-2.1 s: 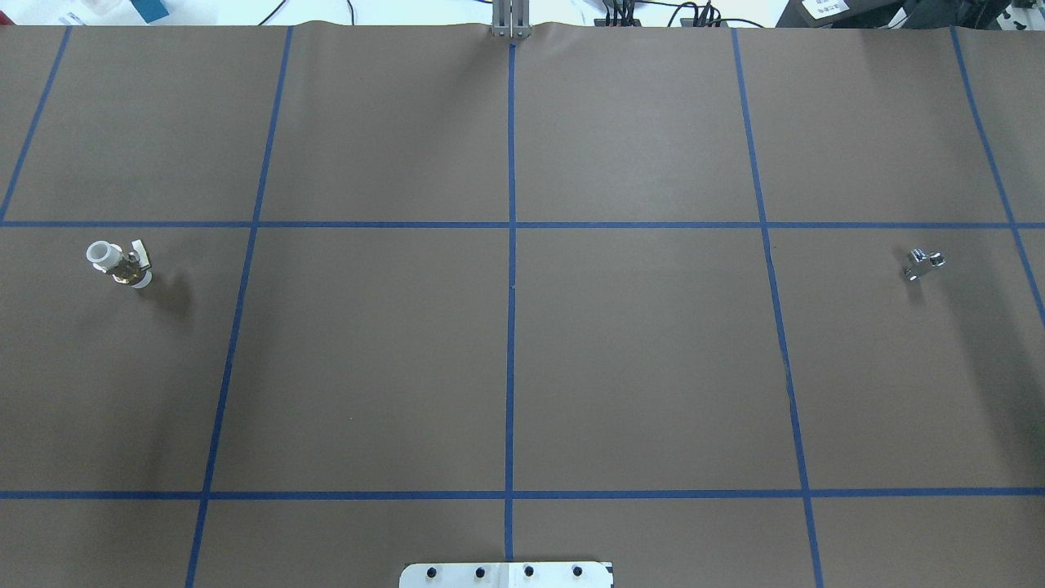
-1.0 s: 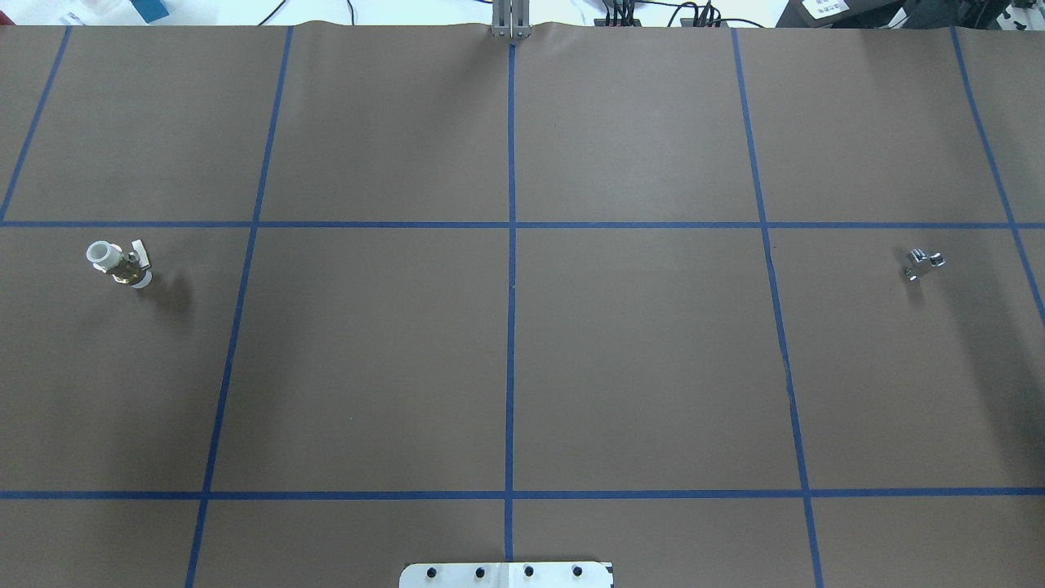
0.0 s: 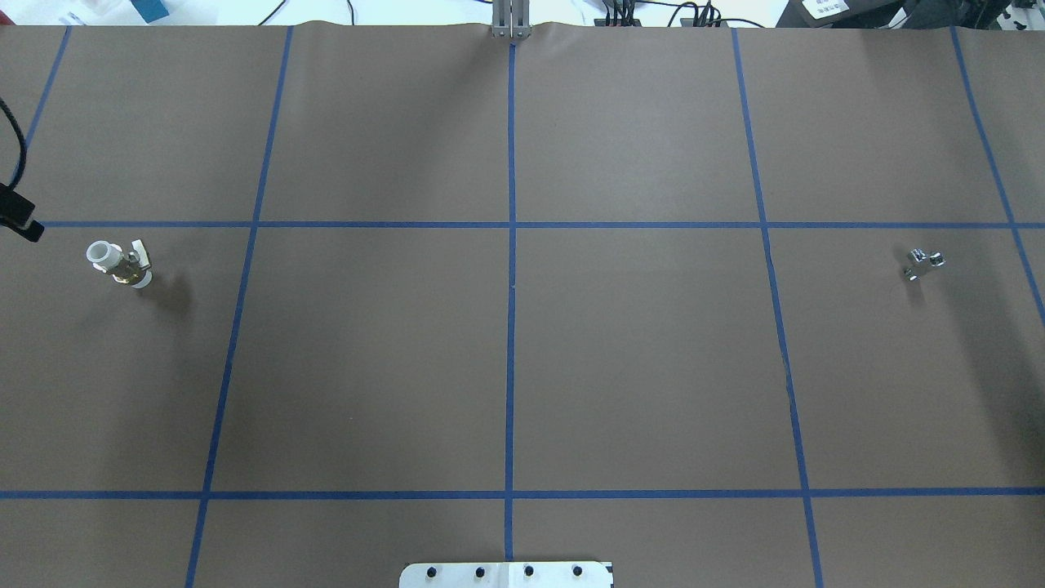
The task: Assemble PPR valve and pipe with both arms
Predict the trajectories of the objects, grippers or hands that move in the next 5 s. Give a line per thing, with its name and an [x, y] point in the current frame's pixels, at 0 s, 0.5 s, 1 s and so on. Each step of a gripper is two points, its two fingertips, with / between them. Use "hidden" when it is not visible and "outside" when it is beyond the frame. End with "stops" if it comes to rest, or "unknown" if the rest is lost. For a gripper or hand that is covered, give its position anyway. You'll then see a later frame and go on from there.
white and brass PPR valve: [121, 265] [121, 265] [121, 265] [121, 265] [121, 265] [122, 263] [156, 254] [286, 236] [377, 224] hidden hidden
robot's left gripper: outside/[48, 238] [41, 253]/[104, 261] [66, 259]/[128, 267] [75, 254]/[137, 262] [78, 256]/[136, 263] [91, 261]/[127, 265] [102, 253]/[133, 257] [214, 212]/[249, 215] [406, 219]/[441, 222] [497, 230]/[529, 233] [501, 247]/[532, 251]

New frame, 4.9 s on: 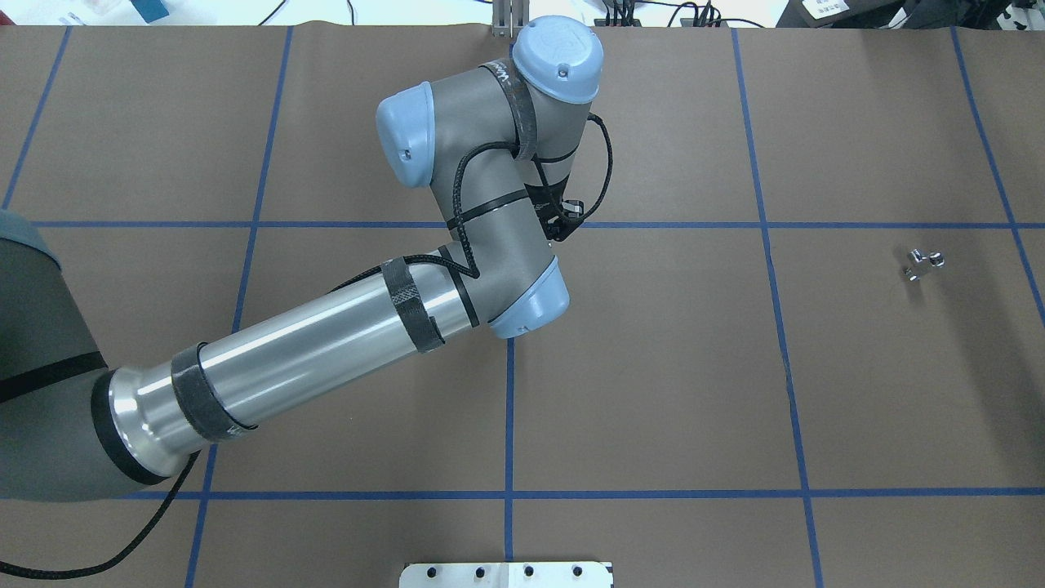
robot's left gripper: [502, 245]/[533, 249] [496, 257]/[527, 261] [490, 263]/[520, 268] [489, 262]/[525, 269] [480, 254]/[540, 264] [426, 225]/[492, 234] [284, 247]/[351, 263] [228, 259]/[296, 278] stops
robot's right gripper: outside outside outside outside outside outside [1012, 219]/outside [948, 246]/[994, 226] [919, 271]/[961, 250] [908, 277]/[945, 257] [907, 274]/[937, 258]

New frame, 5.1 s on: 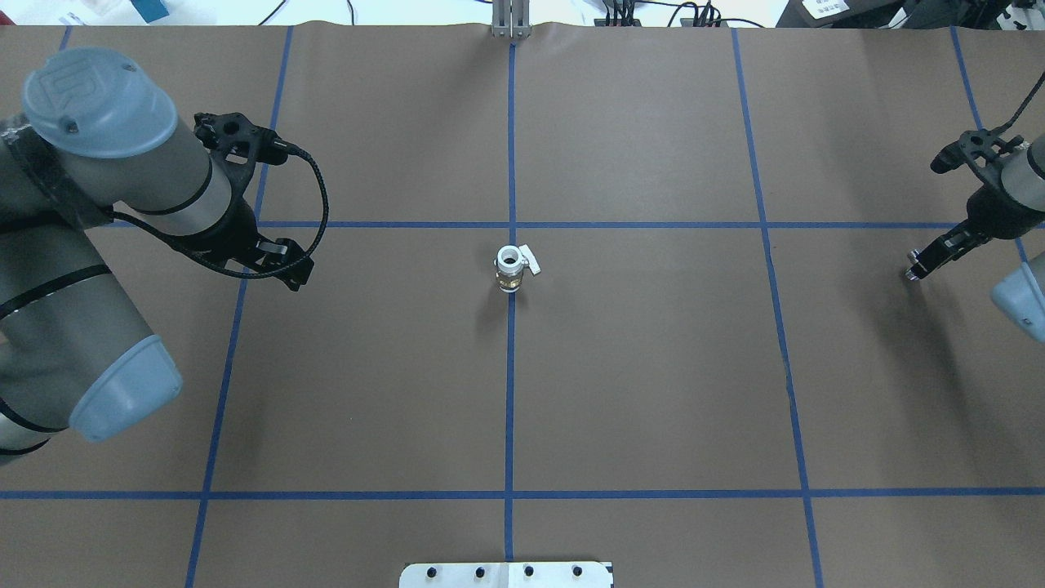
small chrome pipe fitting: [923, 265] [923, 265] [920, 265] [919, 252] [902, 170] [794, 141] [675, 161] [604, 188] [558, 209] [520, 214] [509, 224]
robot's left gripper: [228, 263]/[296, 283] [228, 264]/[295, 283] [228, 265]/[296, 284] [228, 264]/[296, 283] [205, 253]/[272, 274] [94, 226]/[159, 252] outside/[58, 248] outside/[37, 249] stops
robot's right gripper: [906, 274]/[936, 257] [908, 274]/[932, 261] [910, 273]/[929, 262] [912, 261]/[924, 255] [900, 180]/[915, 175] [789, 140]/[808, 139] [659, 163]/[679, 162] [591, 198]/[612, 197] [544, 216]/[564, 215] [510, 219]/[530, 218] [500, 236]/[520, 234]

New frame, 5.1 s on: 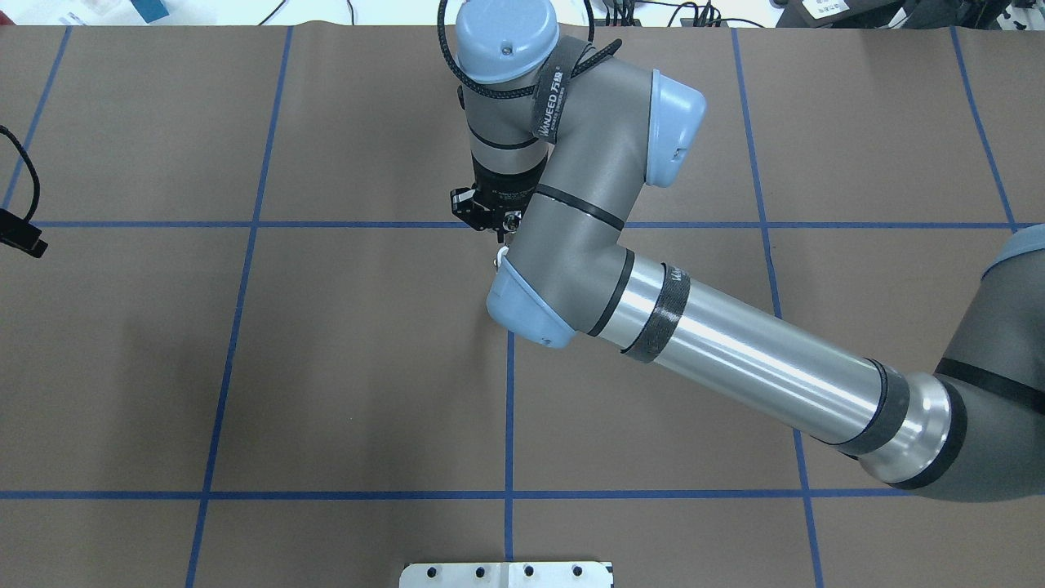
small chrome pipe fitting: [508, 225] [507, 230] [505, 233] [505, 234] [505, 234] [506, 236] [507, 239] [508, 241] stops
robot's right gripper: [500, 238]/[519, 235] [498, 243]/[518, 241] [497, 245]/[516, 242] [495, 246]/[514, 243] [496, 247]/[515, 245] [496, 250]/[515, 247] [495, 252]/[514, 249] [497, 254]/[516, 251] stops

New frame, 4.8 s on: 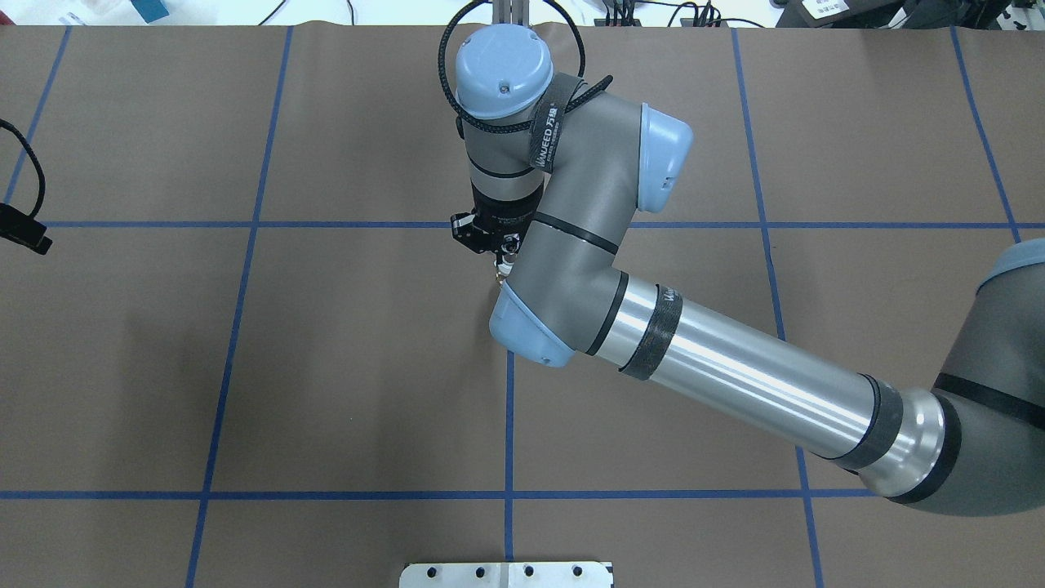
robot's left gripper: outside/[44, 247] outside/[44, 247] outside/[45, 247] outside/[45, 247] outside/[45, 247] outside/[46, 247] outside/[46, 247] outside/[45, 242] outside/[16, 222] outside outside
robot's right gripper: [498, 260]/[517, 257] [498, 263]/[517, 260] [499, 263]/[518, 260] [497, 262]/[518, 259] [486, 262]/[528, 256] [488, 262]/[527, 256] [482, 260]/[527, 253] [483, 218]/[551, 214] [706, 139]/[778, 134] [986, 157]/outside outside

